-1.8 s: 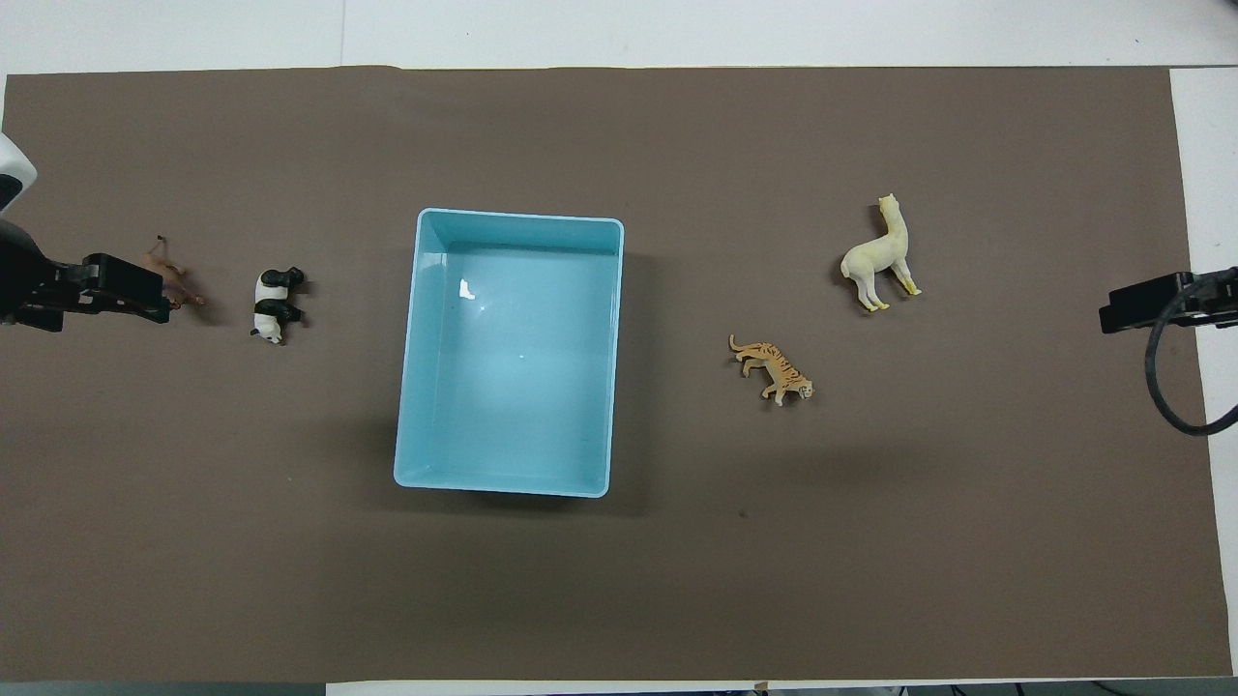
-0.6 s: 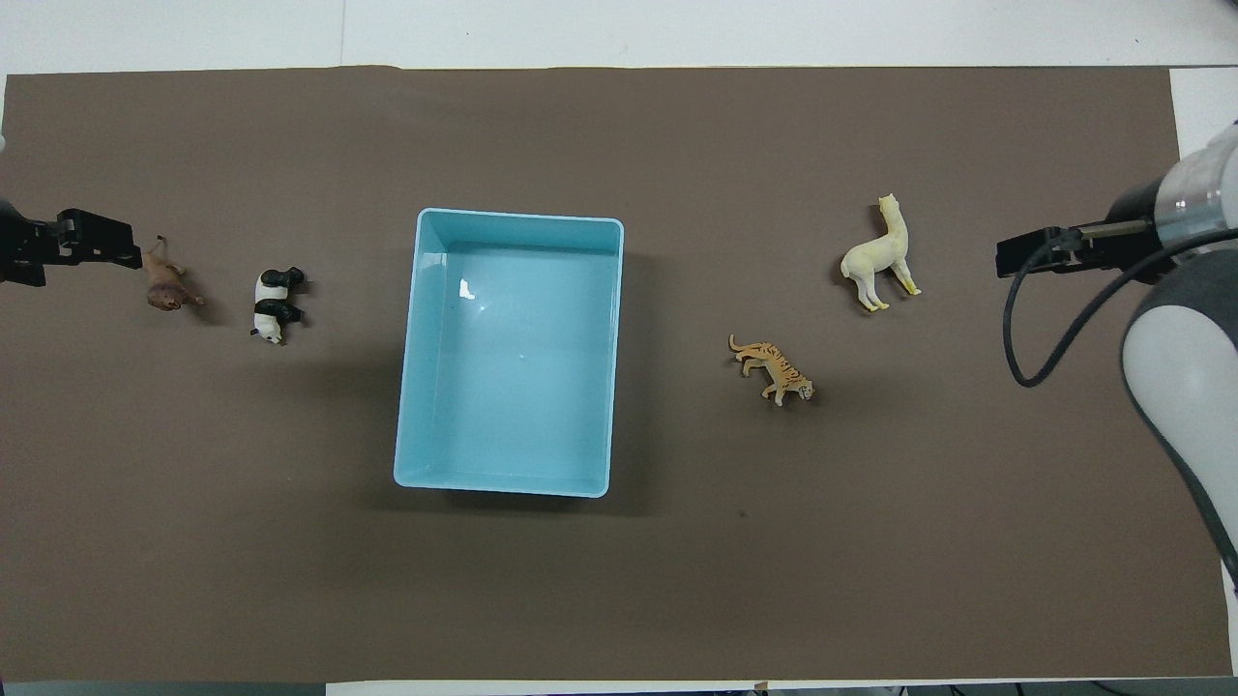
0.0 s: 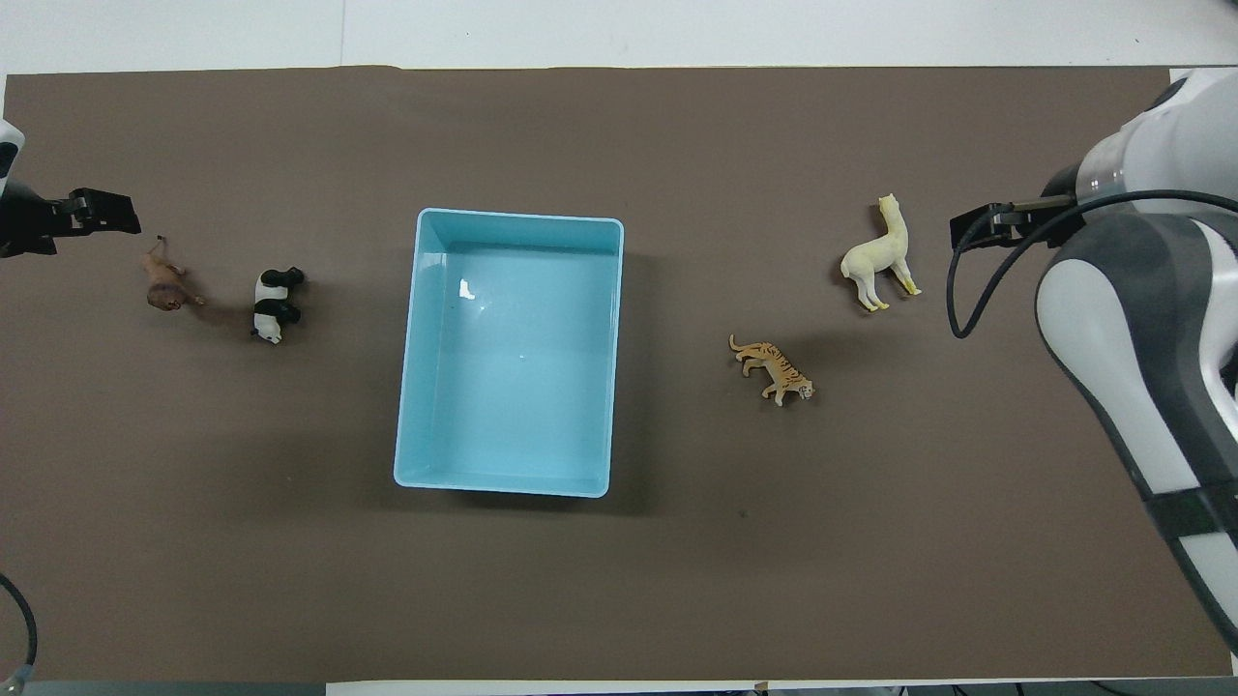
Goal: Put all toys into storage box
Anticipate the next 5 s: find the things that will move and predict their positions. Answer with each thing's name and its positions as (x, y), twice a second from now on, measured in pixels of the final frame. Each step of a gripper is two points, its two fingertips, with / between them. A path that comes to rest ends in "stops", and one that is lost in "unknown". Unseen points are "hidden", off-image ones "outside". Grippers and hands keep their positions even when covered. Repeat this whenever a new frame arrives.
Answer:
brown toy lion: (170, 282) (167, 284) (164, 283) (164, 246) (386, 310) (501, 367) (501, 392) (497, 396) hidden (482, 406) (482, 406)
cream toy llama: (880, 255) (880, 255) (880, 255) (880, 255) (896, 242) (903, 212) (793, 209) (620, 281) hidden (553, 420) (553, 420)
robot's left gripper: (159, 229)/(88, 250) (198, 269)/(135, 290) (170, 278)/(148, 285) (192, 245)/(192, 245) (431, 289)/(431, 289) (512, 326)/(476, 353) (458, 288)/(390, 329) (276, 266)/(201, 278) (317, 274)/(248, 273) (320, 284)/(252, 279) (315, 302)/(248, 297)
robot's right gripper: (978, 229)/(897, 233) (911, 258)/(841, 267) (883, 276)/(818, 289) (885, 285)/(824, 297) (864, 287)/(853, 289) (892, 244)/(882, 246) (755, 221)/(744, 221) (566, 316)/(554, 313) (587, 342)/(537, 326) (874, 222)/(780, 220) (856, 275)/(787, 307)

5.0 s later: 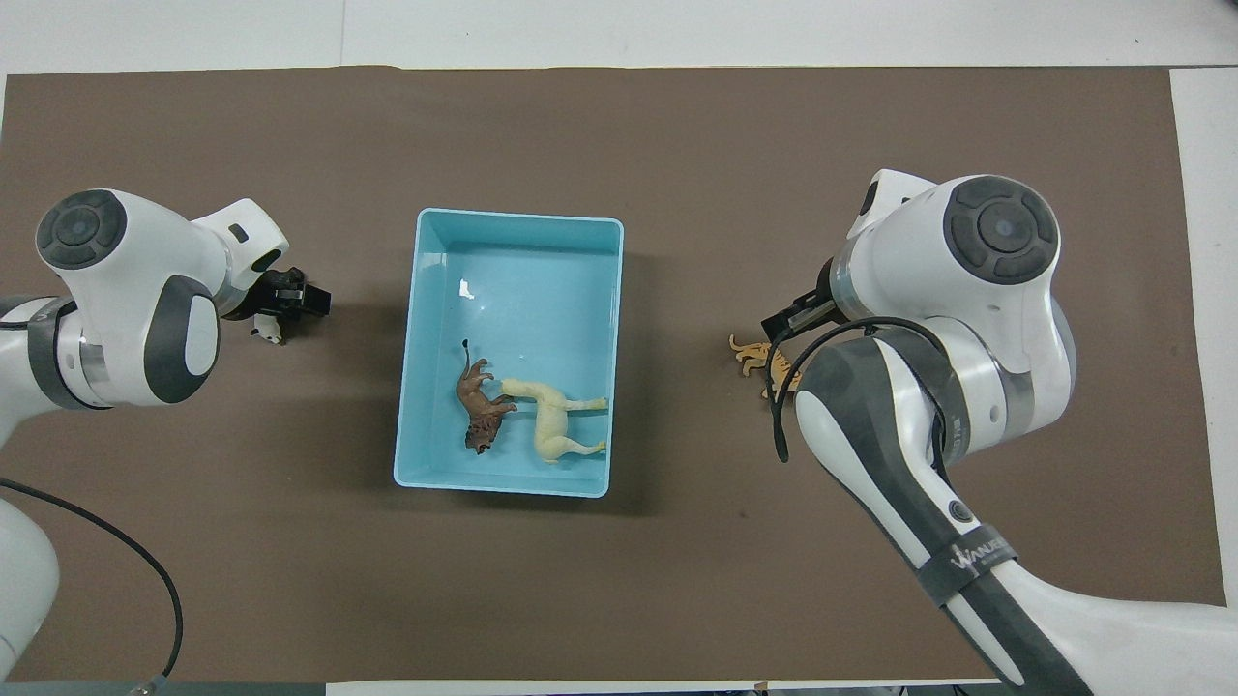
toy panda: (277, 304) (275, 304) (269, 287) (393, 273) (534, 340) (551, 346) hidden (551, 346) stops
orange toy tiger: (774, 371) (774, 371) (774, 371) (774, 371) (770, 369) (762, 325) (542, 323) (499, 357) stops
robot's left gripper: (316, 305)/(250, 301) (308, 310)/(269, 307) (297, 292)/(257, 291) (415, 269)/(370, 281) (531, 327)/(460, 350) (332, 308)/(243, 339) (181, 347)/(80, 372) (191, 342)/(92, 363) (213, 344)/(113, 355) stops
robot's right gripper: (851, 282)/(783, 315) (828, 316)/(769, 357) (818, 330)/(762, 370) (792, 348)/(740, 388) (782, 355)/(758, 371) (775, 320)/(750, 330) (573, 325)/(540, 325) (639, 332)/(552, 333) (1029, 221)/(926, 214) (1162, 242)/(1056, 235) (1164, 274)/(1060, 266)

